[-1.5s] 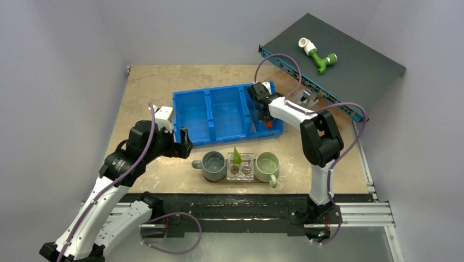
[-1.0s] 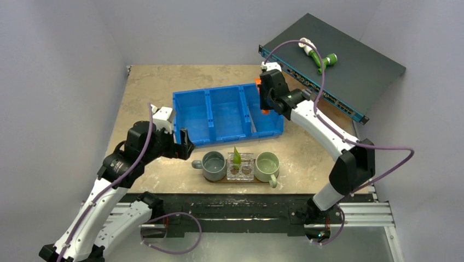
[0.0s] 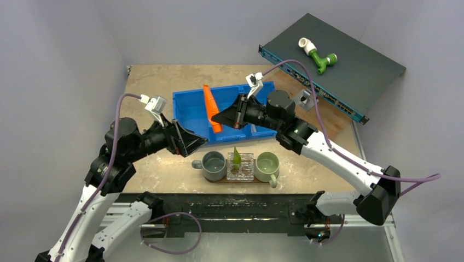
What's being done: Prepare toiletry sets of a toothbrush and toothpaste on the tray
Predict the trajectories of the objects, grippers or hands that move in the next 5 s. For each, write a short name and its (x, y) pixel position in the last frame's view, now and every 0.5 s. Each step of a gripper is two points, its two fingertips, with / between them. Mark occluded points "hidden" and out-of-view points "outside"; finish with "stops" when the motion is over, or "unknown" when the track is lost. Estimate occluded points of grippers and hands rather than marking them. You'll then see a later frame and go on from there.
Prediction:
orange toothpaste tube: (212, 109) (206, 109) (200, 109) (194, 109) (196, 115) (198, 123) (199, 132) (202, 137) (204, 140) stops
robot's left gripper: (194, 132)/(207, 139) (204, 133)/(212, 137) (210, 132)/(214, 134) (212, 133)/(213, 133) (212, 137)/(213, 138) (208, 149)/(211, 151) (200, 156)/(204, 159) (192, 160)/(197, 164) (190, 159)/(194, 164) stops
robot's right gripper: (213, 117)/(214, 117) (203, 116)/(203, 116) (197, 121)/(197, 121) (195, 122)/(195, 122) (196, 123)/(199, 121) (209, 117)/(216, 113) (213, 121)/(223, 117) (214, 128)/(224, 123) (210, 134)/(218, 132) (208, 138)/(213, 137) (210, 138)/(210, 138)

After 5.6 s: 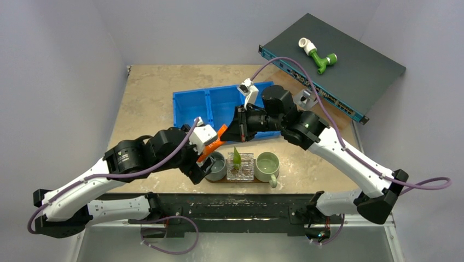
orange toothpaste tube: (213, 143) (239, 128) (255, 130) (250, 141) (245, 152) (246, 155) (246, 158) stops
robot's left gripper: (195, 149)/(211, 171) (195, 143)/(213, 160) (175, 133)/(197, 140) (163, 140)/(185, 139) (166, 139)/(187, 138) (166, 140)/(187, 140) (166, 140)/(187, 140) (167, 140)/(188, 139) (168, 140)/(189, 139) stops
robot's right gripper: (222, 137)/(222, 137) (247, 124)/(247, 124) (261, 128)/(261, 127) (253, 144)/(253, 143) (247, 146)/(247, 146) (246, 149)/(246, 149) (247, 152)/(247, 152) (247, 153)/(248, 153) (246, 154)/(250, 152) (248, 132)/(256, 129) (257, 113)/(264, 112)

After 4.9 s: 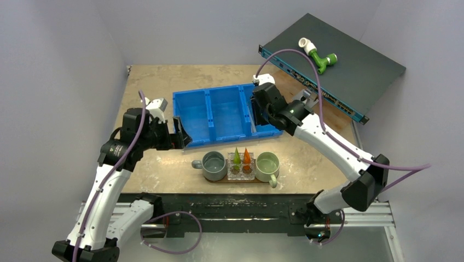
pale blue toothbrush: (252, 117) (252, 117) (252, 117) (249, 118) (244, 119) (237, 119) (239, 119) (241, 119) (242, 112) (243, 103) (241, 100)
pink toothbrush: (250, 118) (250, 118) (250, 118) (247, 119) (241, 119) (234, 120) stops
blue three-compartment bin: (228, 114) (228, 114) (228, 114) (225, 114) (219, 114) (211, 115) stops
robot's left gripper: (171, 140)/(191, 139) (174, 143)/(193, 143) (175, 143)/(194, 144) (175, 143)/(195, 144) (175, 143)/(194, 144) (175, 143)/(194, 144) (176, 143)/(195, 144) (176, 143)/(195, 144) (176, 143)/(195, 144) (177, 143)/(196, 145) (180, 133)/(197, 136)
robot's right gripper: (256, 117)/(264, 115) (259, 112)/(265, 111) (254, 119)/(260, 119) (249, 119)/(256, 119) (239, 120)/(246, 120) (236, 121)/(244, 120) (239, 122)/(245, 120) (242, 121)/(242, 121) (243, 120)/(243, 120) (245, 107)/(245, 107) (241, 95)/(242, 95)

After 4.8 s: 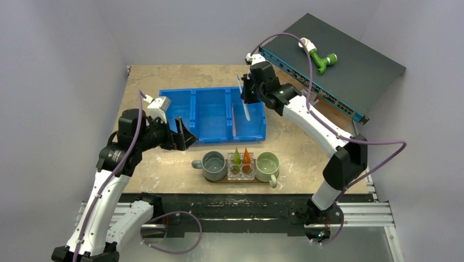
pale blue toothbrush: (244, 98) (236, 104) (229, 138) (222, 154) (217, 157) (214, 158) (213, 158) (212, 159) (208, 165) (208, 168) (208, 169)
robot's left gripper: (180, 135)/(197, 138) (182, 128)/(198, 134) (192, 135)/(200, 144) (195, 141)/(199, 151) (195, 143)/(198, 150) (195, 144)/(197, 149) (196, 146)/(196, 147) (195, 146)/(196, 147) (192, 154)/(193, 155) (188, 157)/(189, 157) (200, 160)/(202, 161)
robot's right gripper: (243, 96)/(243, 96) (235, 103)/(235, 103) (229, 138)/(229, 138) (221, 156)/(221, 155) (215, 157)/(215, 157) (213, 157)/(212, 157) (211, 158)/(211, 158) (210, 158)/(210, 155) (218, 141)/(222, 131) (223, 129)/(231, 121) (225, 128)/(234, 120)

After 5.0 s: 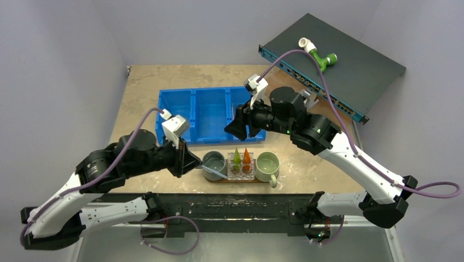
pale blue toothbrush: (208, 169) (216, 166) (222, 165) (227, 168) hidden hidden hidden hidden hidden (233, 173) (233, 173)
robot's left gripper: (201, 160)/(202, 161) (216, 159)/(217, 160) (220, 161)/(222, 162) (225, 165)/(226, 166) (231, 165)/(232, 166) (232, 164)/(233, 165) (231, 166)/(234, 168) (231, 163)/(237, 168) (225, 150)/(243, 167) (205, 136)/(226, 151) (187, 134)/(210, 143)
robot's right gripper: (226, 128)/(234, 120) (227, 128)/(236, 121) (227, 128)/(237, 121) (227, 129)/(236, 122) (226, 129)/(235, 122) (226, 130)/(235, 123) (226, 131)/(236, 124) (226, 130)/(237, 123) (233, 118)/(245, 114) (240, 115)/(251, 114) (237, 119)/(248, 117)

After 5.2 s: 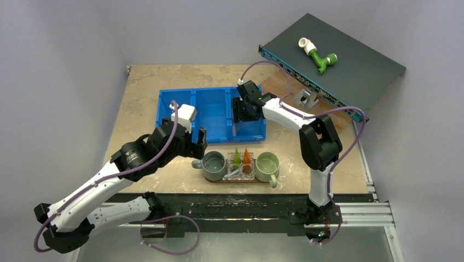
pink toothbrush: (233, 120) (233, 120) (233, 120) (233, 120) (243, 122) (242, 123) stops
robot's right gripper: (235, 121)/(247, 120) (233, 124)/(246, 122) (236, 122)/(239, 122) (232, 118)/(232, 118) (229, 119)/(229, 119) (230, 119)/(231, 119) (232, 110)/(239, 109) (237, 117)/(245, 115) (237, 123)/(245, 121) (238, 124)/(243, 122) (240, 124)/(240, 124)

